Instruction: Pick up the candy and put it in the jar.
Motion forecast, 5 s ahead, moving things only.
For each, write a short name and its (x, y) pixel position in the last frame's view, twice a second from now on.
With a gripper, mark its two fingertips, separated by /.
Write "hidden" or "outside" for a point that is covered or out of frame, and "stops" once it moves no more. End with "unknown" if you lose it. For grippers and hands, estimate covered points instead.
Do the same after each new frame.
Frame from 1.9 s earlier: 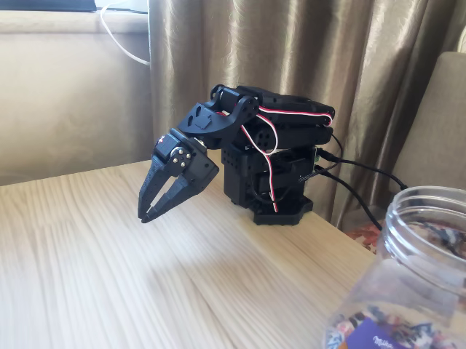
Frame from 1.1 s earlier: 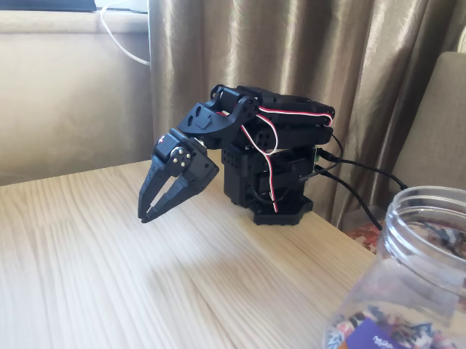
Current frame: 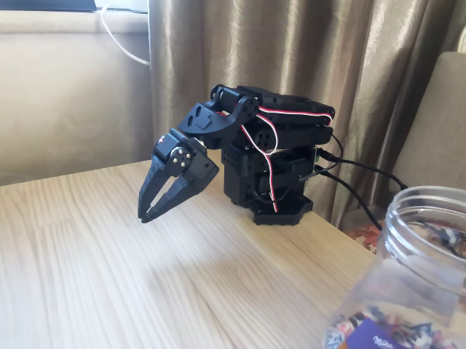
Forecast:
black robot gripper: (140, 217)/(143, 222) (140, 217)/(143, 222) (140, 217)/(143, 222) (140, 217)/(143, 222) (141, 218)/(144, 223) (140, 219)/(144, 224) (134, 208)/(141, 213) (126, 196)/(138, 201) (122, 210)/(136, 211) (118, 226)/(130, 224) (116, 244)/(123, 239)

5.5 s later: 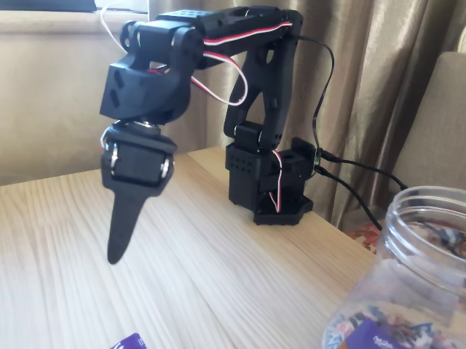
purple and orange wrapped candy: (126, 348) (126, 348) (126, 348) (126, 348) (126, 348) (126, 348) (125, 348) (125, 348) (120, 347) (116, 330) (112, 270)
black robot gripper: (113, 262)/(116, 254) (139, 290)/(137, 276) (143, 306)/(124, 268) (142, 322)/(119, 289) (140, 339)/(118, 318) (136, 348)/(117, 337) (131, 348)/(116, 342) (126, 348)/(115, 346) (121, 348)/(113, 347) (123, 341)/(116, 326) (120, 284)/(115, 268)

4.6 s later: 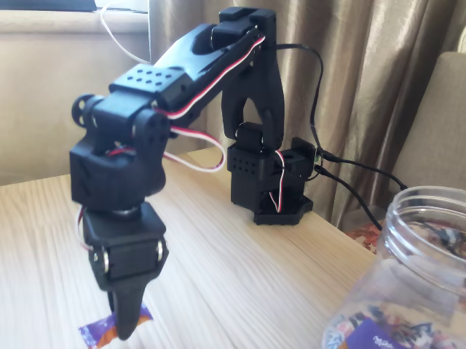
purple and orange wrapped candy: (116, 326) (111, 257) (177, 196) (242, 135) hidden hidden hidden hidden hidden hidden hidden
black robot gripper: (124, 339)/(117, 321) (119, 270)/(114, 254) (190, 207)/(173, 195) (261, 145)/(231, 135) outside outside outside outside outside outside (432, 172)/(426, 172)

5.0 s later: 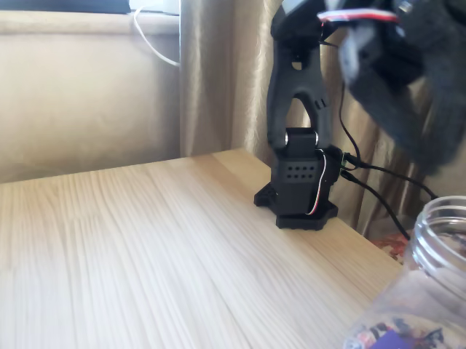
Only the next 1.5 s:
black robot gripper: (432, 172)/(426, 172) (128, 148)/(133, 150) (157, 169)/(160, 173) (168, 205)/(171, 210)

